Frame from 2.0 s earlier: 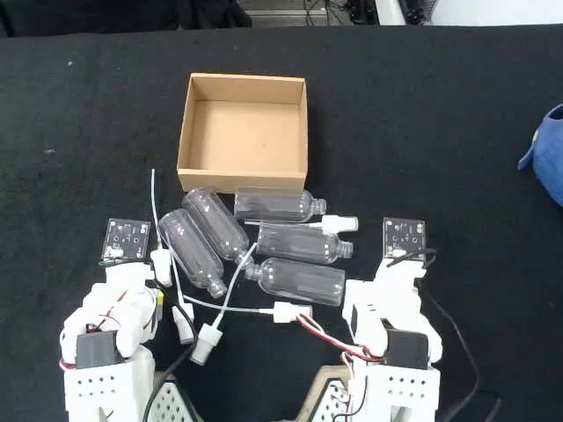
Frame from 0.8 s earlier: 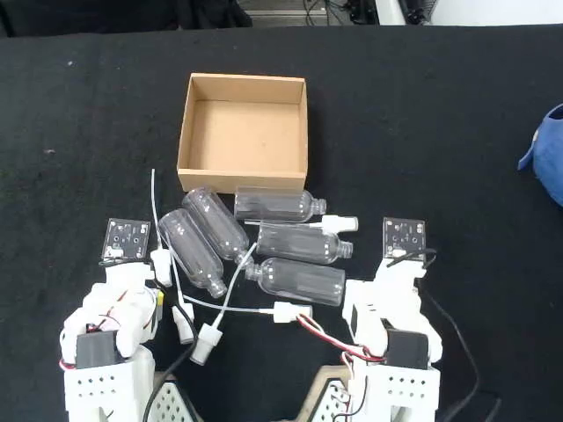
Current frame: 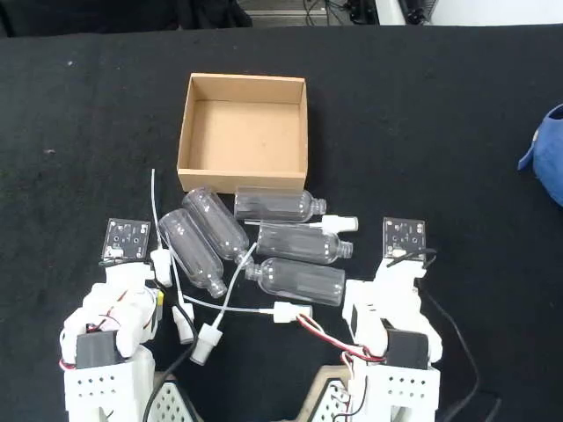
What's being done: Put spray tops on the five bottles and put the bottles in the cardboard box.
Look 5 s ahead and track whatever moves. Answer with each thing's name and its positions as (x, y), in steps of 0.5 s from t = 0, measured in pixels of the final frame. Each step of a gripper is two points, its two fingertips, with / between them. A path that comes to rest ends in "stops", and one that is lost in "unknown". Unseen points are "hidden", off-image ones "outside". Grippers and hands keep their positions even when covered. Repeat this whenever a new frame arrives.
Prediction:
left gripper: (153, 287)/(143, 285) (153, 287)/(143, 285) (153, 287)/(143, 285) (153, 287)/(143, 285) (153, 287)/(143, 285) (153, 287)/(143, 285) (153, 287)/(143, 285) (153, 287)/(143, 285) (148, 287)/(139, 286) (128, 288)/(118, 289) (121, 288)/(112, 290)

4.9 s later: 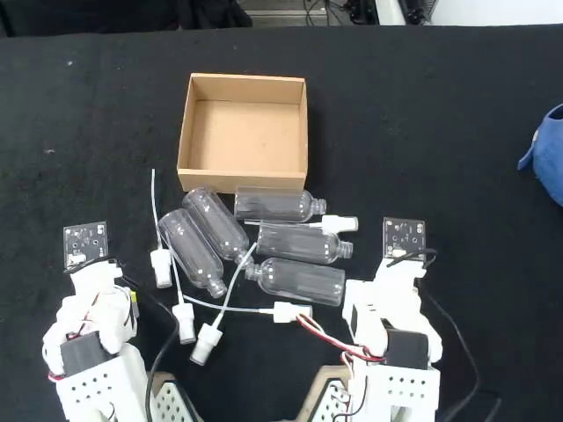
white spray top: (159, 244) (159, 244) (159, 244) (159, 244) (159, 244) (159, 244) (159, 244) (159, 244) (159, 244) (159, 244) (149, 250)
left gripper: (121, 288)/(112, 290) (121, 288)/(112, 290) (121, 288)/(111, 290) (121, 288)/(111, 290) (121, 288)/(111, 290) (106, 264)/(93, 266) (146, 226)/(99, 227) (170, 224)/(116, 216) (177, 221)/(130, 215) (183, 219)/(145, 214) (181, 219)/(144, 215)
right gripper: (384, 280)/(393, 280) (384, 280)/(393, 280) (384, 280)/(393, 280) (384, 280)/(393, 280) (384, 280)/(393, 280) (384, 280)/(393, 280) (384, 280)/(393, 280) (382, 228)/(398, 228) (358, 217)/(378, 215) (334, 206)/(358, 203) (328, 205)/(353, 202)

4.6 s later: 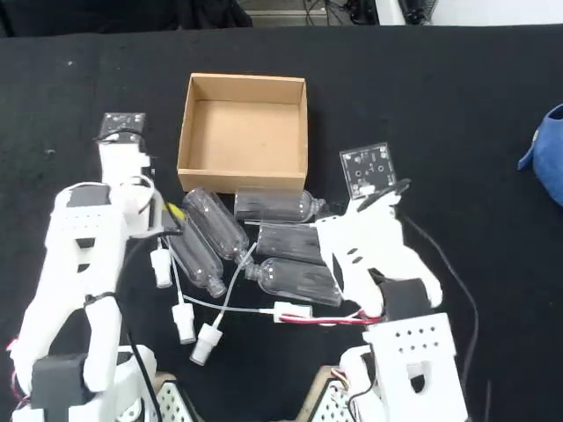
clear plastic bottle: (192, 251) (186, 252) (181, 254) (176, 255) (172, 258) (169, 261) (168, 262) (168, 262) (169, 256) (129, 221) (73, 242)
clear plastic bottle: (217, 225) (217, 225) (217, 225) (217, 225) (217, 225) (217, 225) (217, 225) (217, 225) (232, 222) stops
clear plastic bottle: (278, 205) (278, 205) (278, 205) (278, 205) (278, 205) (278, 205) (278, 205) (278, 205) (293, 201) stops
clear plastic bottle: (302, 244) (302, 244) (302, 244) (302, 244) (302, 244) (302, 244) (302, 244) (302, 244) (319, 244) stops
white spray top: (159, 244) (147, 251) (134, 257) (121, 264) (115, 270) (109, 276) stops
white spray top: (180, 301) (176, 302) (172, 304) (168, 306) (166, 307) (165, 308) stops
left gripper: (185, 218)/(148, 214) (179, 219)/(143, 216) (174, 220)/(138, 218) (169, 222)/(134, 220) (171, 249)/(150, 225) (174, 276)/(167, 231) (179, 291)/(169, 239) (178, 290)/(166, 241) (171, 283)/(160, 244) (133, 249)/(116, 214) (84, 270)/(63, 237)

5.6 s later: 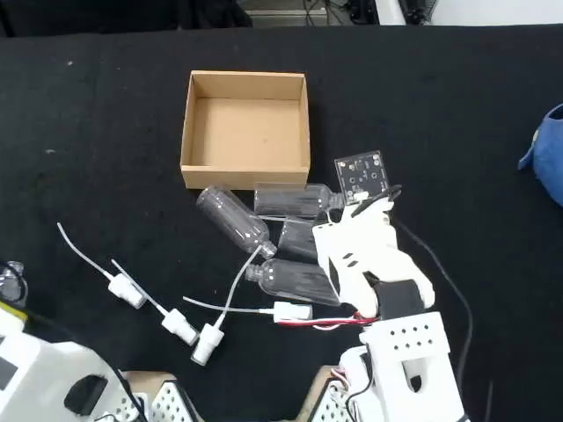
cardboard box: (246, 129) (246, 129) (246, 129) (246, 129) (246, 129) (246, 129) (250, 131) (257, 134) (259, 142) stops
clear plastic bottle: (5, 287) (8, 289) (12, 296) (32, 269) (70, 235) (98, 237) (107, 241) (108, 244) stops
clear plastic bottle: (236, 221) (236, 221) (236, 221) (236, 221) (236, 221) (236, 221) (234, 222) (230, 225) (221, 234) stops
clear plastic bottle: (297, 200) (297, 200) (297, 200) (297, 200) (297, 200) (297, 200) (296, 203) (295, 207) (294, 216) stops
clear plastic bottle: (323, 244) (323, 244) (323, 244) (323, 244) (323, 244) (323, 244) (323, 246) (322, 249) (320, 257) stops
white spray top: (110, 276) (110, 276) (110, 276) (110, 276) (110, 276) (110, 276) (106, 280) (99, 286) (90, 295) stops
white spray top: (322, 222) (322, 222) (322, 222) (322, 222) (322, 222) (322, 222) (322, 224) (322, 228) (323, 236) stops
left gripper: (25, 314)/(0, 283) (41, 297)/(8, 277) (46, 305)/(14, 293) (59, 280)/(23, 268) (90, 220)/(52, 221) (114, 205)/(79, 217) (124, 210)/(89, 221) (126, 214)/(91, 225) stops
right gripper: (325, 210)/(349, 207) (325, 210)/(349, 207) (326, 209)/(350, 206) (324, 196)/(349, 192) (319, 173)/(344, 170) (313, 165)/(337, 162) (314, 164)/(336, 160) (320, 165)/(340, 158) (322, 176)/(342, 169) (311, 160)/(333, 151) (287, 185)/(306, 174)

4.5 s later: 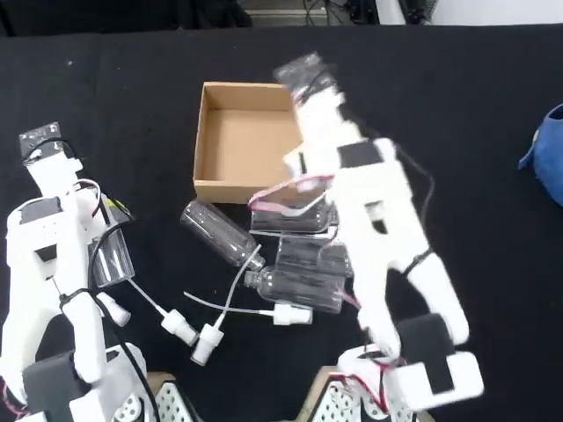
cardboard box: (259, 142) (259, 142) (259, 142) (261, 141) (262, 140) (267, 143) (267, 150) (263, 154) stops
clear plastic bottle: (221, 234) (221, 234) (221, 234) (219, 235) (218, 236) (216, 238) (212, 242) stops
clear plastic bottle: (294, 216) (294, 216) (294, 216) (292, 221) (290, 226) (287, 232) (285, 237) stops
clear plastic bottle: (320, 257) (320, 257) (320, 257) (320, 262) (319, 268) (318, 277) (317, 284) stops
clear plastic bottle: (296, 288) (296, 288) (296, 288) (296, 293) (295, 298) (294, 309) (293, 318) stops
white spray top: (267, 312) (267, 312) (267, 312) (266, 317) (266, 322) (265, 333) (264, 343) stops
white spray top: (323, 236) (323, 236) (323, 236) (323, 241) (323, 246) (323, 255) (324, 262) stops
right gripper: (311, 160)/(333, 151) (287, 185)/(306, 174) (262, 209)/(279, 196) (257, 214)/(273, 199) (252, 218)/(267, 203) (249, 221)/(263, 205) (245, 225)/(257, 207) (242, 225)/(254, 207) (269, 204)/(285, 191) (313, 172)/(334, 168) (330, 156)/(352, 153)

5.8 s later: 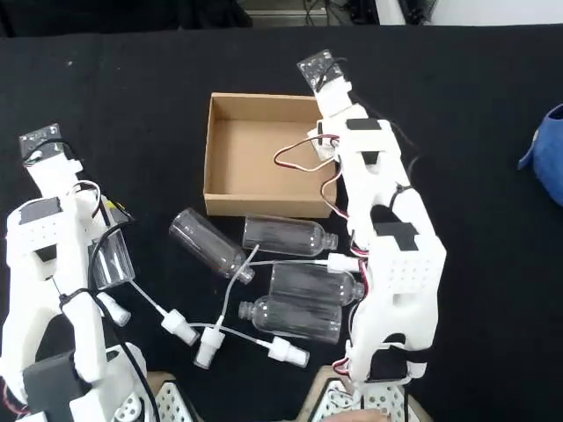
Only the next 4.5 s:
right gripper: (329, 149)/(347, 141) (320, 150)/(339, 141) (315, 135)/(334, 126) (327, 126)/(348, 118) (272, 179)/(292, 167) (218, 233)/(236, 217) (164, 287)/(180, 266) (140, 312)/(152, 291) (136, 311)/(149, 290) (132, 309)/(144, 288)

